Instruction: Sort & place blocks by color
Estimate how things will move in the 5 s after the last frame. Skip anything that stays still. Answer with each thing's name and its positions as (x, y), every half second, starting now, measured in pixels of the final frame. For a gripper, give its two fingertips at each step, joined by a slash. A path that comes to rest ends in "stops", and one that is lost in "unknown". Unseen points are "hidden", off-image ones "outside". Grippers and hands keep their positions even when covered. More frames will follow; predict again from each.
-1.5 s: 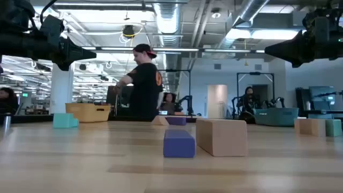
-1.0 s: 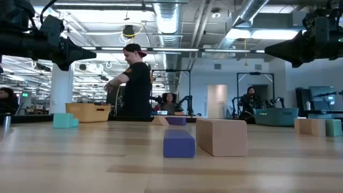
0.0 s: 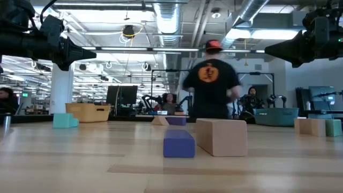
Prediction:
robot's left gripper: (96, 57)/(96, 57) (96, 55)/(96, 55) (94, 37)/(94, 37) (90, 35)/(90, 35) (97, 20)/(97, 20) (121, 33)/(124, 30) (147, 43)/(149, 39) (157, 49)/(159, 46) (155, 52)/(157, 49) (155, 52)/(157, 49) (156, 54)/(158, 51)
robot's right gripper: (265, 51)/(265, 53) (265, 51)/(265, 53) (265, 51)/(265, 53) (265, 39)/(265, 42) (255, 40)/(256, 44) (241, 37)/(243, 39) (234, 71)/(237, 73) (234, 87)/(238, 89) (229, 89)/(236, 92) (246, 98)/(256, 100) (272, 106)/(281, 104)

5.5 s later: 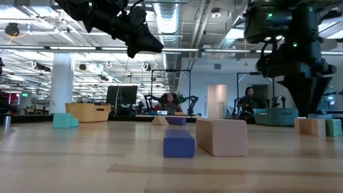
beige notched block: (310, 127) (317, 128) (309, 128) (309, 127) (313, 127) (303, 124) (244, 110) (230, 84) (262, 92) hidden hidden
green block: (332, 128) (339, 128) stops
robot's left gripper: (161, 51)/(162, 48) (161, 50)/(162, 47) (162, 48)/(163, 45) (162, 46)/(164, 43) (162, 47)/(164, 44) (160, 42)/(162, 38) (139, 33)/(141, 31) (137, 37)/(138, 35) (135, 39)/(137, 36) (136, 42)/(139, 40) (137, 45)/(140, 42)
robot's right gripper: (304, 116)/(315, 113) (316, 130)/(328, 126) (297, 131)/(310, 131) (305, 120)/(317, 117) (312, 129)/(324, 127) (295, 127)/(299, 128) (237, 110)/(241, 112) (226, 83)/(229, 84) (264, 92)/(267, 91) (275, 109)/(277, 108) (271, 115)/(280, 110)

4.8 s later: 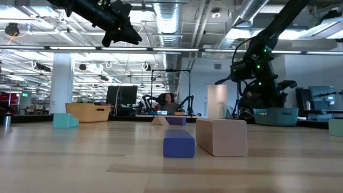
robot's left gripper: (138, 43)/(140, 41) (134, 50)/(137, 47) (131, 54)/(134, 51) (126, 57)/(130, 55) (121, 62)/(126, 59) (120, 62)/(127, 59) (120, 62)/(126, 59) (121, 62)/(127, 59) (120, 63)/(126, 60) stops
robot's right gripper: (276, 117)/(281, 114) (254, 103)/(264, 99) (190, 80)/(198, 82) (157, 98)/(168, 100) (153, 119)/(166, 119) (152, 114)/(165, 113) (150, 114)/(162, 115) (148, 113)/(159, 114) (161, 111)/(166, 111) (157, 112)/(158, 112) (160, 115)/(160, 115)

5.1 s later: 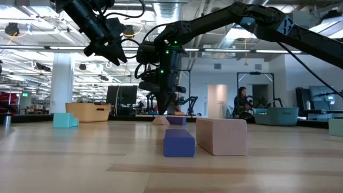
beige triangular block: (161, 121) (162, 122) (157, 123) (154, 123) (154, 123) (154, 123) (154, 123) (154, 123) (154, 123) (154, 123) (167, 115)
robot's left gripper: (119, 65)/(125, 62) (120, 65)/(126, 62) (119, 59)/(125, 55) (120, 53)/(123, 50) (125, 45)/(127, 40) (124, 44)/(121, 38) (123, 49)/(121, 45) (101, 64)/(104, 63) (104, 61)/(107, 60) (102, 62)/(105, 61) (105, 61)/(107, 60)
robot's right gripper: (161, 116)/(162, 116) (163, 115)/(164, 115) (151, 104)/(160, 106) (148, 110)/(164, 113) (147, 118)/(164, 120) (140, 92)/(155, 96) (136, 78)/(151, 85) (142, 91)/(157, 96) (142, 108)/(158, 111) (146, 127)/(162, 128) (165, 116)/(171, 115)

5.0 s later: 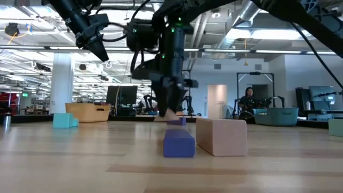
beige triangular block: (167, 115) (200, 76) (243, 92) (269, 101) hidden hidden hidden hidden hidden hidden hidden
beige rectangular block: (221, 137) (221, 137) (221, 137) (221, 137) (221, 137) (221, 137) (221, 137) (221, 137) (221, 137) (221, 137) (216, 132)
robot's left gripper: (105, 61)/(107, 60) (111, 57)/(115, 53) (120, 47)/(126, 42) (127, 50)/(135, 43) (127, 42)/(136, 34) (147, 41)/(156, 29) (139, 31)/(146, 16) (118, 32)/(125, 15) (110, 35)/(119, 9) (110, 37)/(119, 10) (114, 39)/(124, 14)
robot's right gripper: (165, 116)/(171, 115) (202, 79)/(206, 77) (263, 95)/(268, 94) (264, 110)/(271, 108) (261, 112)/(272, 108) (229, 78)/(237, 80) (223, 53)/(227, 66) (265, 70)/(236, 88) (226, 115)/(202, 118) (235, 130)/(207, 130) (221, 133)/(207, 135)

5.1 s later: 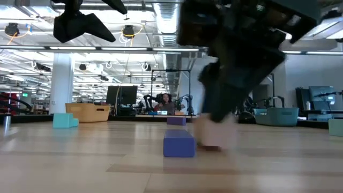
beige rectangular block: (214, 131) (235, 102) (245, 106) (255, 110) (264, 113) hidden hidden hidden hidden hidden hidden
robot's left gripper: (114, 39)/(124, 15) (116, 48)/(128, 29) (125, 60)/(139, 47) (128, 66)/(142, 56) (123, 78)/(135, 71) (139, 70)/(149, 62) (162, 36)/(168, 27) (159, 28)/(164, 19) (157, 38)/(160, 29) (152, 47)/(157, 40) (154, 46)/(159, 39)
robot's right gripper: (222, 127)/(209, 130) (232, 100)/(231, 101) (254, 104)/(266, 103) (255, 108)/(269, 107) (249, 102)/(266, 102) (234, 89)/(245, 91) (268, 91)/(278, 90) (257, 88)/(266, 91) (312, 96)/(323, 98) (338, 104)/outside (339, 134)/outside

